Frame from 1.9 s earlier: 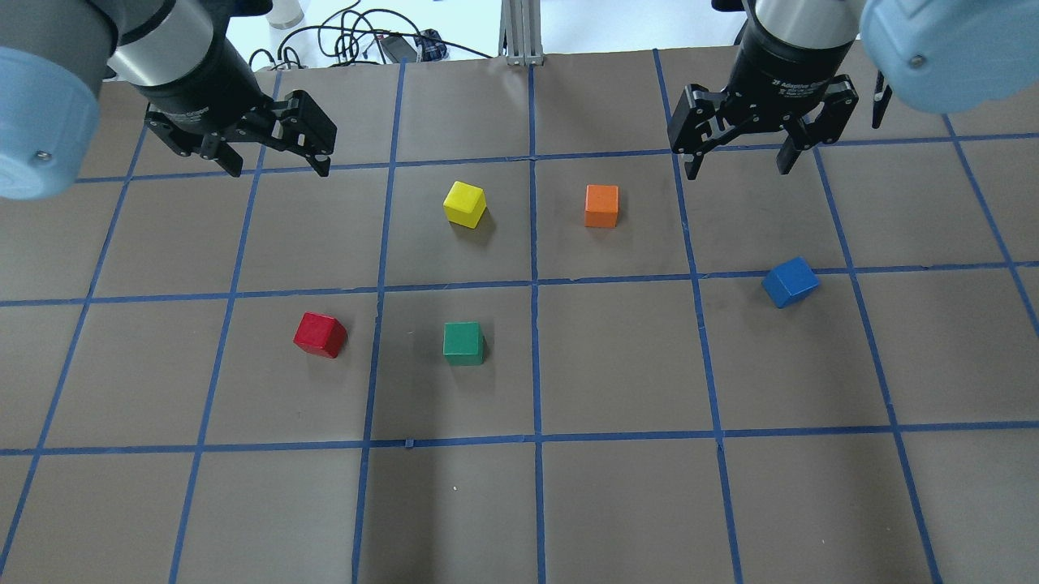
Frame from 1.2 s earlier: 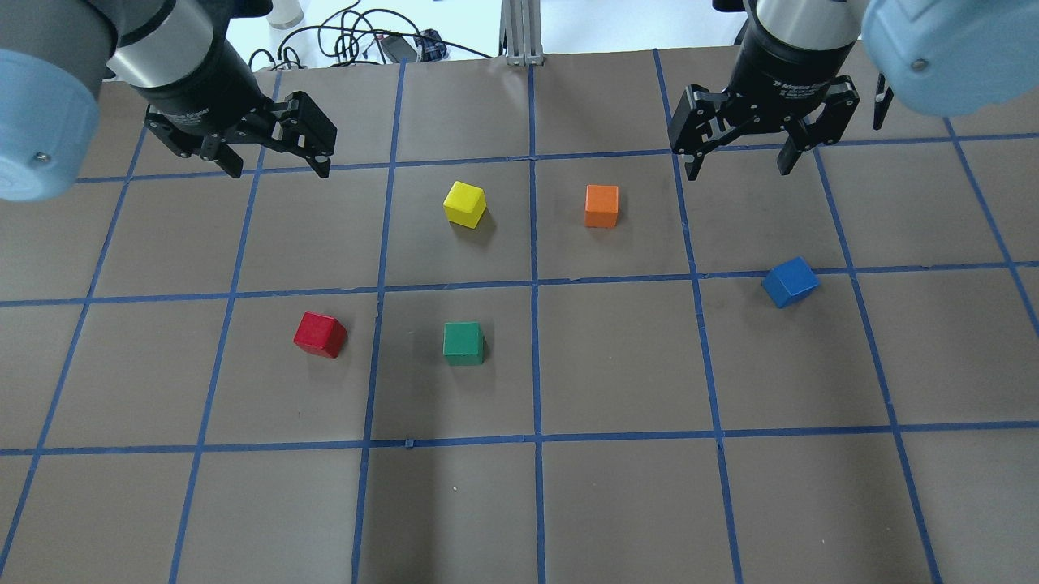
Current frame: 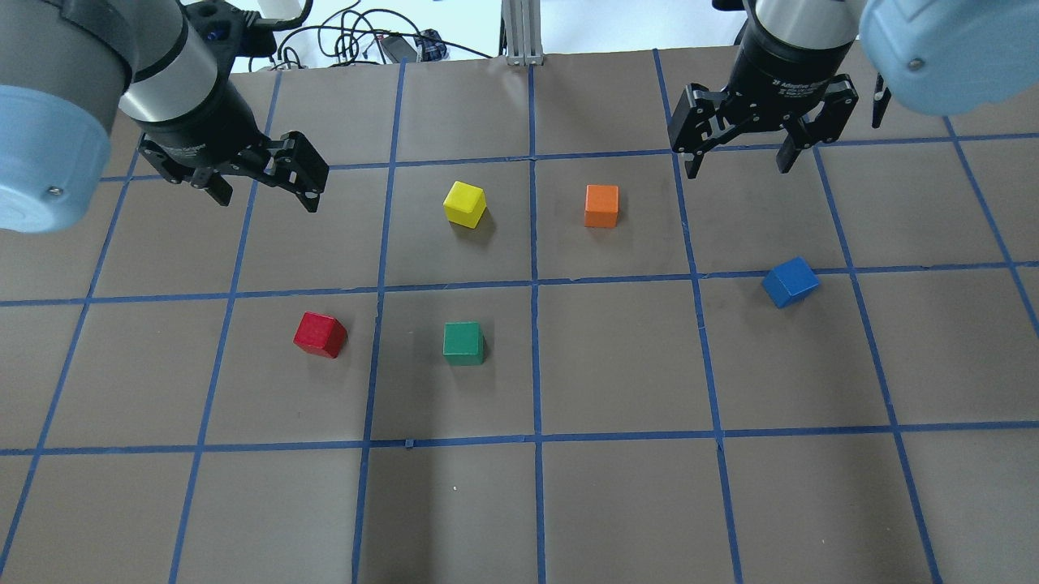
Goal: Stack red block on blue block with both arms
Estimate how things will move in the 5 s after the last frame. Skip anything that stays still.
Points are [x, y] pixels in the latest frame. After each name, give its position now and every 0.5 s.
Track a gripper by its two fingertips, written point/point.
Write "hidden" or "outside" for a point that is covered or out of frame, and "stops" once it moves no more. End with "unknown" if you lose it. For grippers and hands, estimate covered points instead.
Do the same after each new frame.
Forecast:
red block: [320, 336] [320, 336] [320, 336] [320, 336] [320, 336] [318, 334] [317, 321] [347, 278] [414, 248] [514, 240] [528, 256]
robot's left gripper: [232, 198]/[312, 204] [236, 205]/[306, 224] [263, 270]/[316, 295] [282, 303]/[332, 326] [291, 317]/[341, 335] [295, 325]/[339, 340] [294, 319]/[325, 327] [329, 277]/[363, 280] [418, 240]/[453, 237] [498, 242]/[532, 240] [515, 260]/[548, 259]

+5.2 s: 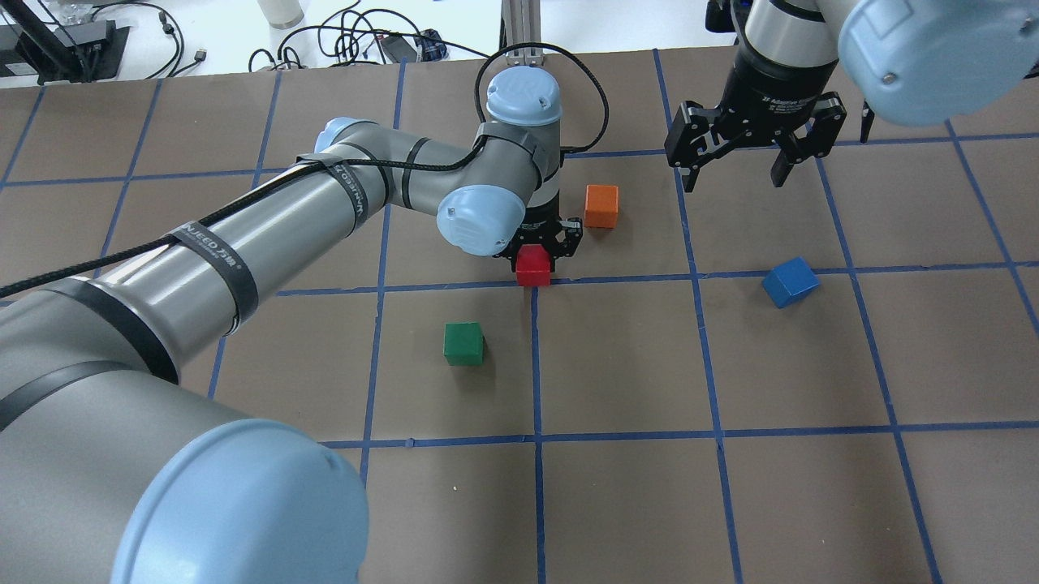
robot's left gripper: [514, 266]/[546, 266] [513, 273]/[546, 274] [488, 246]/[548, 246] [379, 171]/[450, 171] [256, 151]/[341, 150] [229, 194]/[313, 192] [228, 208]/[312, 207] [223, 216]/[309, 214] [224, 207]/[309, 205] [227, 199]/[311, 196] [229, 201]/[313, 198]
robot's right gripper: [690, 186]/[772, 181] [690, 186]/[771, 182] [690, 186]/[772, 181] [690, 184]/[772, 180] [689, 182]/[771, 179] [686, 178]/[769, 176] [631, 178]/[708, 174] [567, 190]/[637, 185] [518, 197]/[582, 192] [510, 217]/[571, 214] [501, 242]/[560, 242]

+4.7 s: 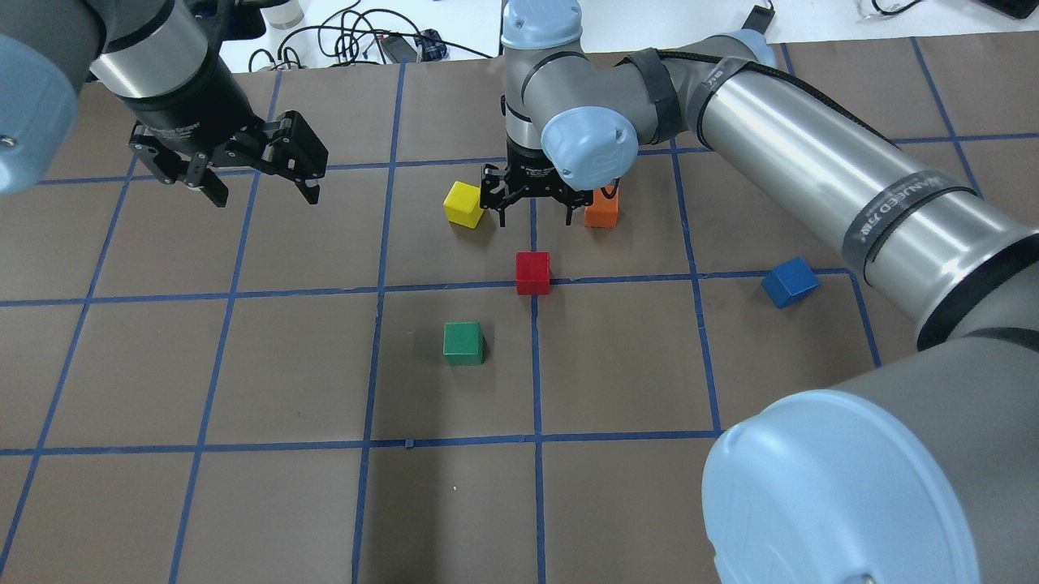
red block: [532, 273] [532, 273] [532, 273] [532, 270] [535, 258] [608, 236] [719, 242] [802, 263] stops
robot's right gripper: [505, 224]/[565, 223] [500, 256]/[558, 255] [501, 283]/[558, 282] [507, 285]/[549, 285] [519, 271]/[553, 270] [590, 233]/[627, 233] [706, 258]/[744, 253] [796, 279]/[831, 267] [809, 280]/[842, 267] [801, 283]/[834, 270] [799, 283]/[831, 271]

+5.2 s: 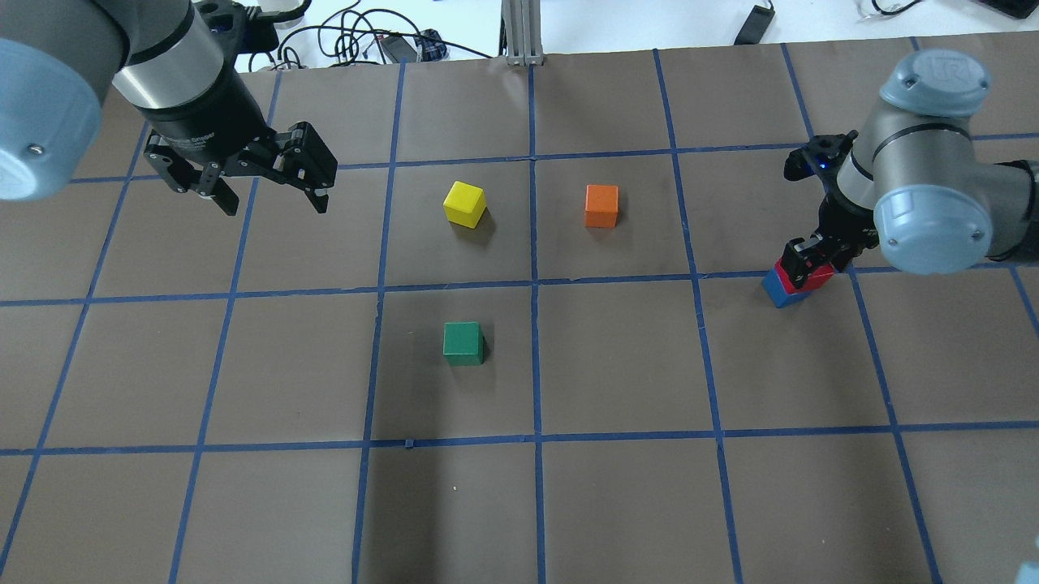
robot's left gripper: [238, 208]/[320, 205] [238, 207]/[321, 205] [230, 199]/[315, 198] [219, 204]/[308, 203] [219, 224]/[308, 224] [235, 252]/[320, 253] [227, 260]/[315, 259] [224, 265]/[312, 264] stops
robot's right gripper: [797, 285]/[833, 271] [794, 278]/[851, 256] [811, 220]/[876, 200] [728, 191]/[804, 183] [683, 200]/[767, 192] [741, 164]/[831, 164] [742, 160]/[831, 161] [733, 160]/[820, 161] stops

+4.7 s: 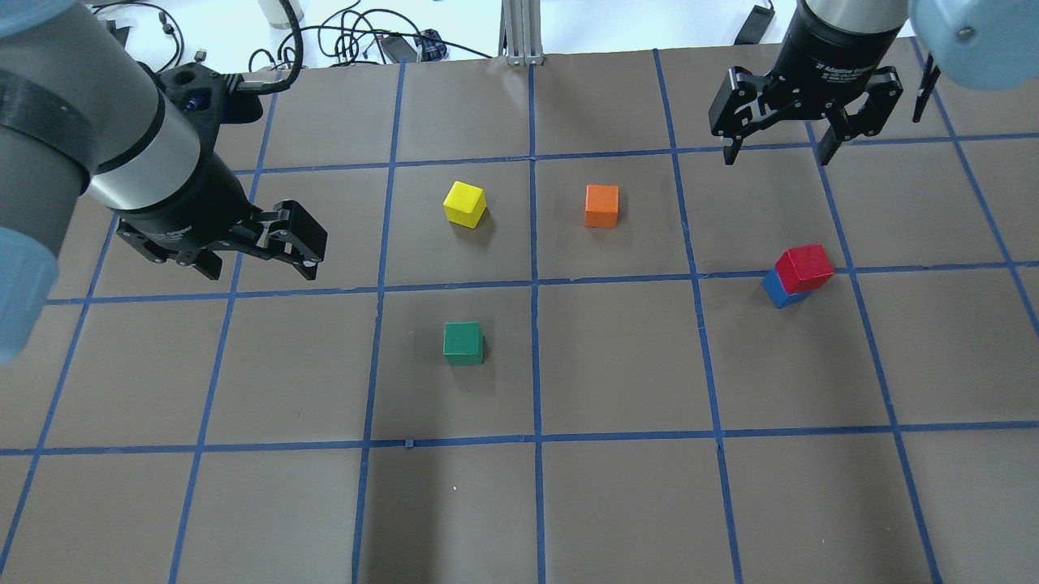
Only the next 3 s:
robot's left gripper: [223, 270]/[310, 270] [215, 264]/[304, 264] [206, 270]/[297, 270] [213, 296]/[302, 296] [210, 291]/[300, 290] [208, 262]/[297, 261] [225, 230]/[309, 230]
robot's right gripper: [731, 158]/[817, 159] [733, 154]/[820, 155] [743, 151]/[834, 152] [749, 156]/[843, 157] [730, 181]/[816, 182] [727, 174]/[812, 175] [729, 164]/[815, 165]

